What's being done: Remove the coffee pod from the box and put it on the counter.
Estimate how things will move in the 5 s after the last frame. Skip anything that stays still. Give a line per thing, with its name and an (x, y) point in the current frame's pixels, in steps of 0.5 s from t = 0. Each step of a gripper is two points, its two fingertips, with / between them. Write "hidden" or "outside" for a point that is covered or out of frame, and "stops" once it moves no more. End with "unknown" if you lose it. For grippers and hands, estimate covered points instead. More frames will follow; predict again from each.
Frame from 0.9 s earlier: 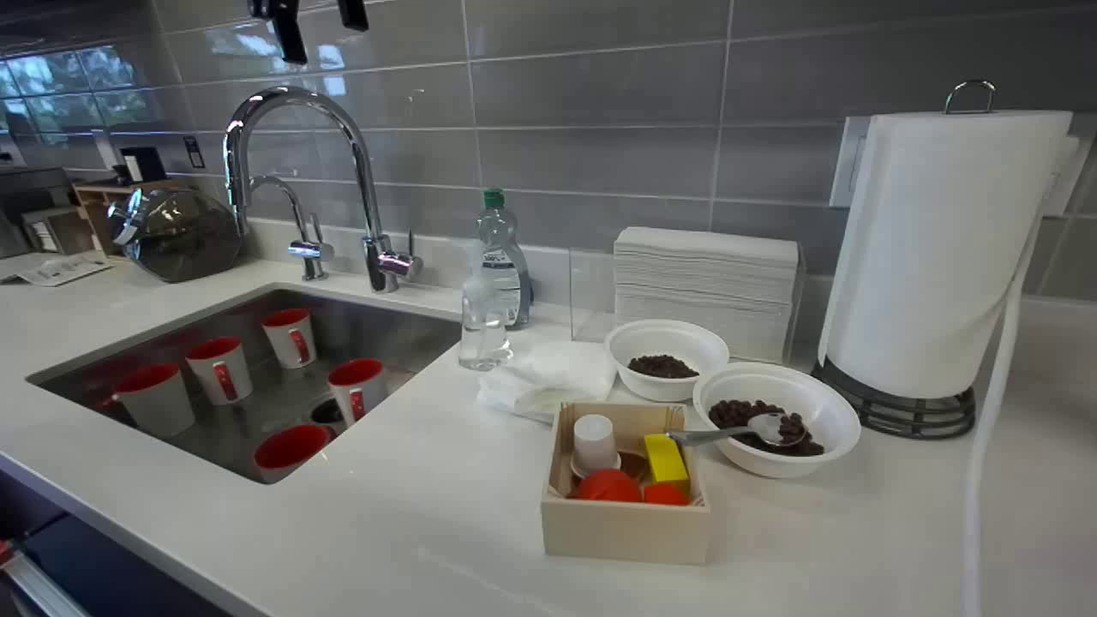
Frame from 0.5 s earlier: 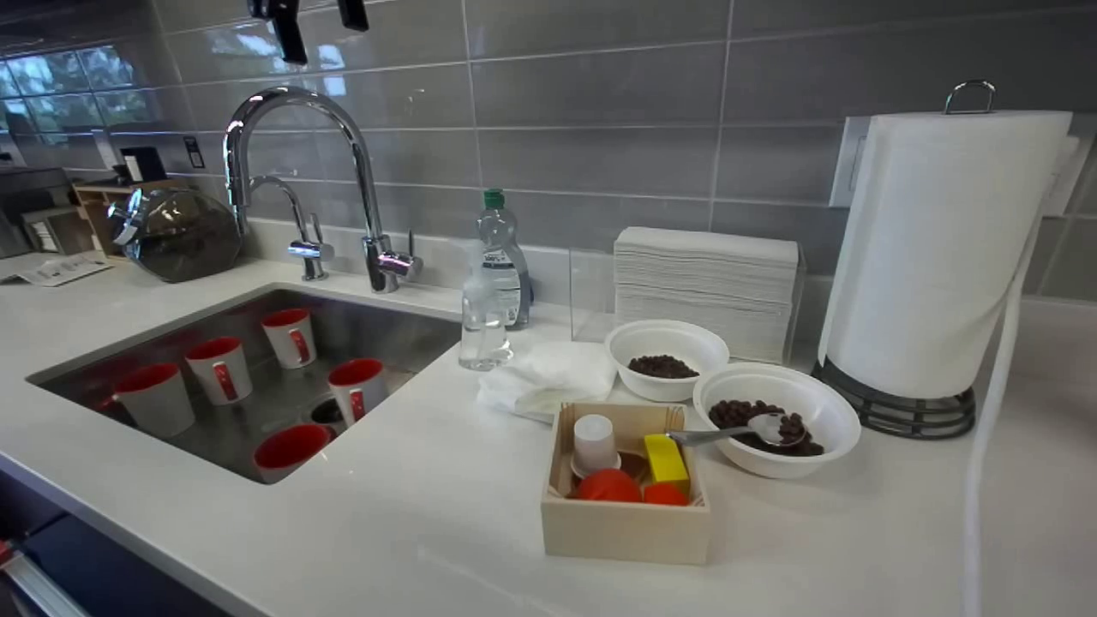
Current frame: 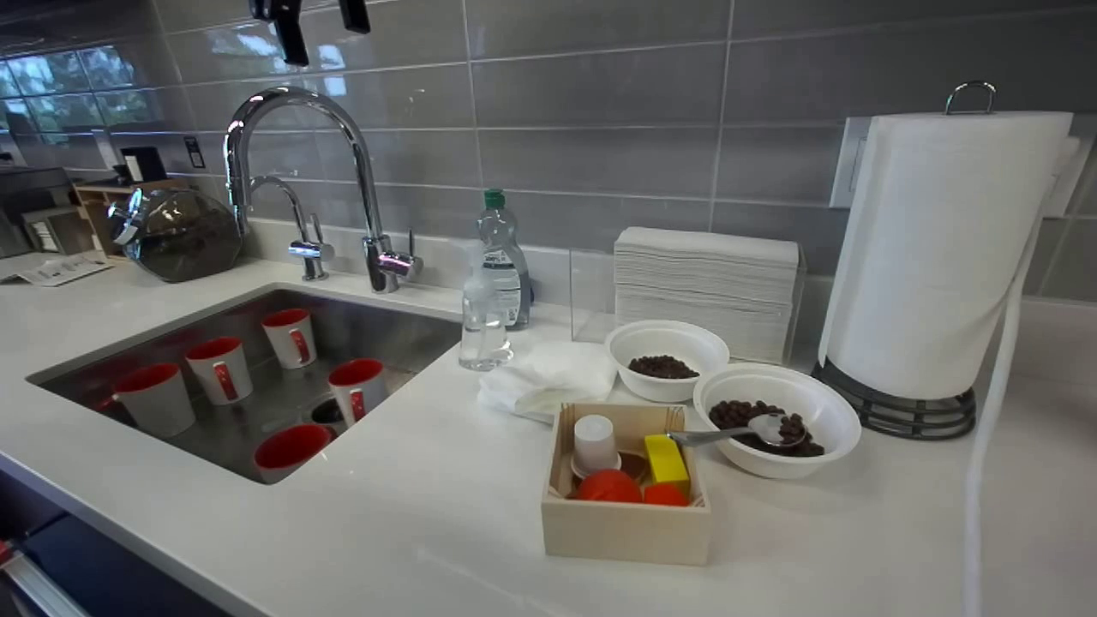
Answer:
white coffee pod: (595, 446) (595, 446) (595, 446) (595, 446) (595, 446) (595, 446) (595, 446) (595, 446) (595, 446) (597, 447) (614, 433)
gripper: (356, 33)/(300, 64) (420, 85)/(361, 107) (524, 168)/(451, 168) (585, 285)/(504, 261) (601, 379)/(520, 345) (616, 434)/(539, 396) (631, 442)/(556, 405) (625, 441)/(576, 418) (628, 446)/(574, 420) (614, 447)/(584, 433) (626, 434)/(600, 421)

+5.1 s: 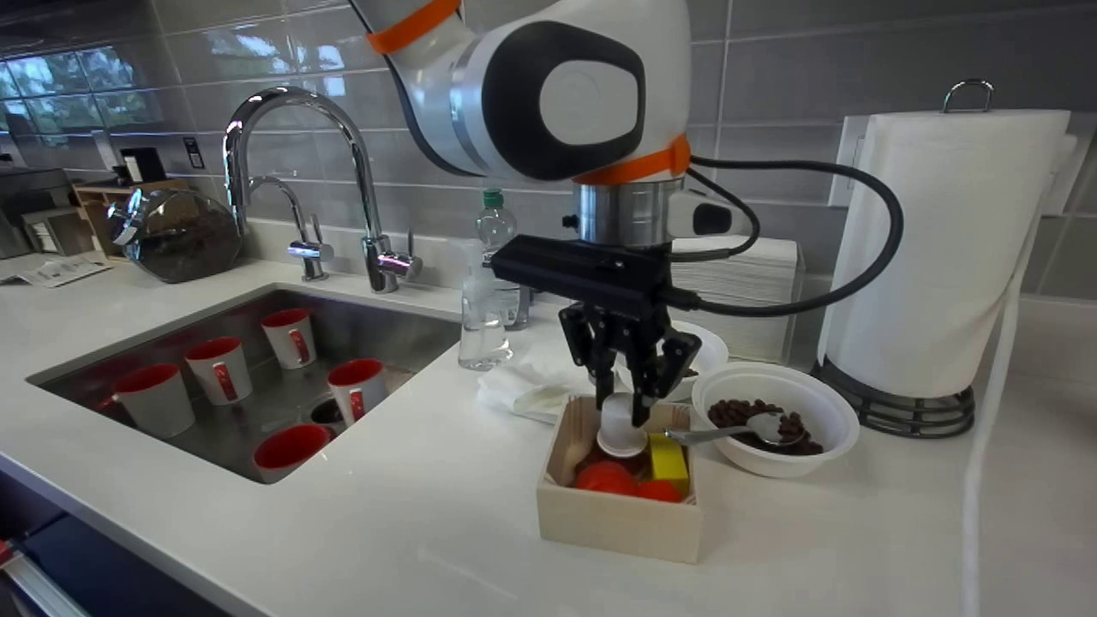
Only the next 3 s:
white coffee pod: (620, 427) (606, 387) (566, 389) (524, 395) (507, 424) (507, 451) (507, 452)
gripper: (636, 422)/(609, 410) (626, 382)/(599, 371) (548, 370)/(521, 357) (504, 390)/(479, 379) (519, 416)/(495, 406) (527, 443)/(488, 428) (544, 411)/(475, 387)

